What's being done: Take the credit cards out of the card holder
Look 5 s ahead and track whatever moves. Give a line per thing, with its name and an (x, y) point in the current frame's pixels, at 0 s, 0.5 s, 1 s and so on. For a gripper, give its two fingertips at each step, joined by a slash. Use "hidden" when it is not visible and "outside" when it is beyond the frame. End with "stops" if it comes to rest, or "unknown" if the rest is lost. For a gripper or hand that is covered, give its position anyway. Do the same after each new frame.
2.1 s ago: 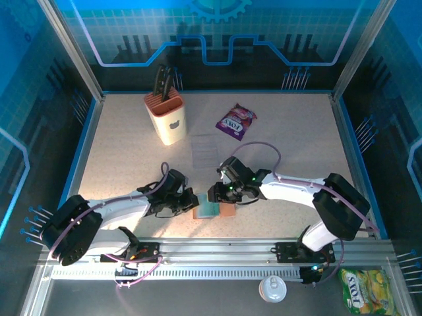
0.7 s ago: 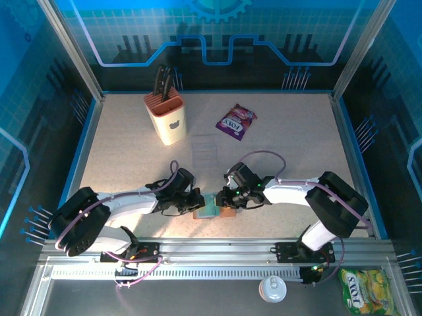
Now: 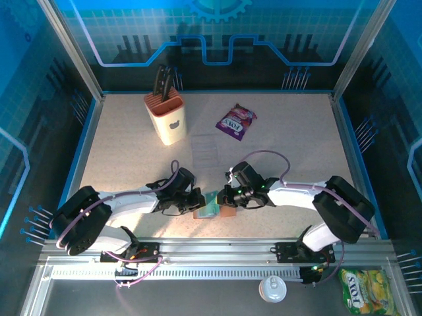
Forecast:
green credit card: (211, 203) (220, 201) (217, 188) (212, 176) (205, 162) (202, 151) (206, 149) (208, 153) (210, 158) (210, 163) (210, 169)
clear acrylic card stand: (204, 151) (204, 151) (204, 151) (204, 151) (204, 151) (204, 151) (205, 151) (206, 151) (207, 153) (208, 157) (209, 160)
robot's left gripper: (204, 205)/(205, 205) (205, 205)/(205, 204) (200, 202)/(202, 202) (191, 202)/(193, 201) (187, 199)/(189, 198) (189, 203)/(192, 202) (191, 201)/(193, 200) (192, 198)/(195, 197) (193, 197)/(195, 196) (191, 194)/(194, 192) (190, 195)/(192, 194)
robot's right gripper: (217, 202)/(218, 202) (225, 200)/(225, 200) (224, 185)/(224, 184) (214, 174)/(214, 174) (208, 159)/(208, 158) (204, 148)/(204, 148) (210, 147)/(210, 147) (210, 152)/(210, 152) (212, 155)/(212, 155) (210, 162)/(210, 162) (211, 167)/(211, 167)

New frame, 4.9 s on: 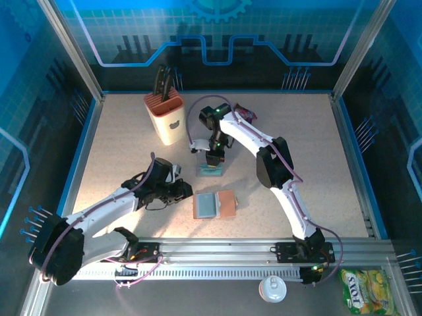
robot's left gripper: (190, 195)/(193, 193) (189, 194)/(192, 193) (189, 195)/(192, 194) (190, 196)/(193, 194) (192, 199)/(195, 198) (197, 204)/(199, 203) stops
robot's right gripper: (211, 167)/(211, 167) (211, 169)/(211, 167) (208, 161)/(209, 154) (205, 182)/(209, 175) (204, 191)/(211, 187) (207, 197)/(213, 197) (204, 202)/(210, 202) (203, 203)/(210, 203) (203, 205)/(211, 205) (203, 206)/(212, 206) (208, 206)/(217, 205)

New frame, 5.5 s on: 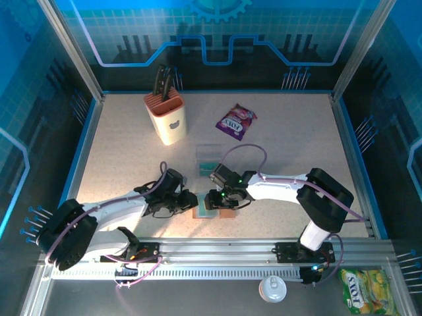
robot's left gripper: (194, 206)/(197, 204) (199, 203)/(203, 201) (203, 201)/(206, 199) (205, 202)/(208, 200) (206, 203)/(209, 201) (209, 201)/(212, 198) (216, 198)/(221, 195) (226, 201)/(232, 197) (226, 200)/(232, 196) (212, 194)/(218, 190) (200, 200)/(204, 197)
robot's right gripper: (209, 206)/(218, 206) (209, 207)/(218, 206) (212, 208)/(219, 208) (213, 207)/(219, 208) (213, 205)/(219, 206) (217, 198)/(223, 199) (229, 194)/(236, 195) (237, 198)/(244, 199) (236, 199)/(244, 201) (224, 197)/(231, 198) (211, 204)/(219, 204)

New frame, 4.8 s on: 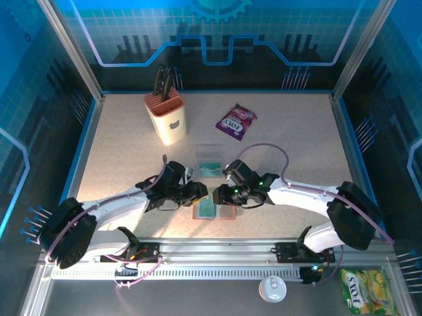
robot's left gripper: (203, 197)/(208, 194) (200, 203)/(202, 201) (199, 205)/(201, 204) (200, 205)/(201, 204) (200, 205)/(201, 204) (199, 205)/(200, 204) stops
robot's right gripper: (215, 200)/(222, 200) (209, 206)/(217, 206) (208, 205)/(216, 206) (208, 206)/(215, 206) (208, 206)/(216, 207) (210, 206)/(218, 206) (206, 205)/(213, 205) (206, 205)/(213, 206) (204, 205)/(211, 206) (206, 206)/(213, 208) (211, 207)/(218, 207)

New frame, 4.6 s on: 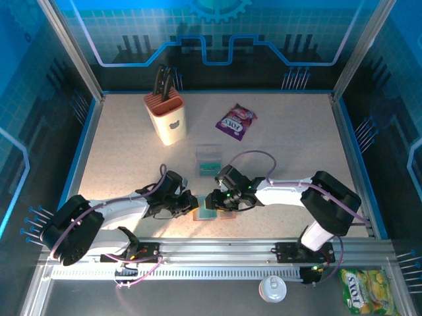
green credit card: (208, 207) (208, 207) (208, 207) (208, 207) (208, 207) (208, 207) (209, 207) (210, 205) (217, 203) (221, 195) (220, 184)
robot's right gripper: (207, 207)/(214, 208) (211, 206)/(218, 207) (212, 202)/(219, 203) (212, 201)/(220, 202) (213, 205)/(220, 206) (213, 204)/(219, 206) (213, 204)/(218, 205) (215, 204)/(216, 205) (222, 202)/(222, 202) (228, 196)/(228, 196) (225, 181)/(225, 181)

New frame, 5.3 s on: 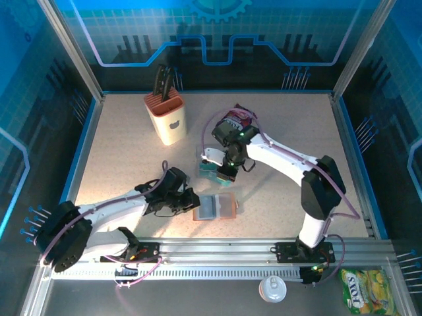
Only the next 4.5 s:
green credit card: (220, 179) (213, 166) (211, 160) (211, 164) stops
robot's right gripper: (222, 177)/(222, 177) (213, 161)/(213, 161) (212, 159)/(212, 159) (212, 162)/(213, 161) (213, 161)/(214, 158) (211, 177)/(214, 174) (207, 191)/(212, 190) (201, 203)/(206, 202) (201, 205)/(206, 204) (201, 206)/(206, 205)

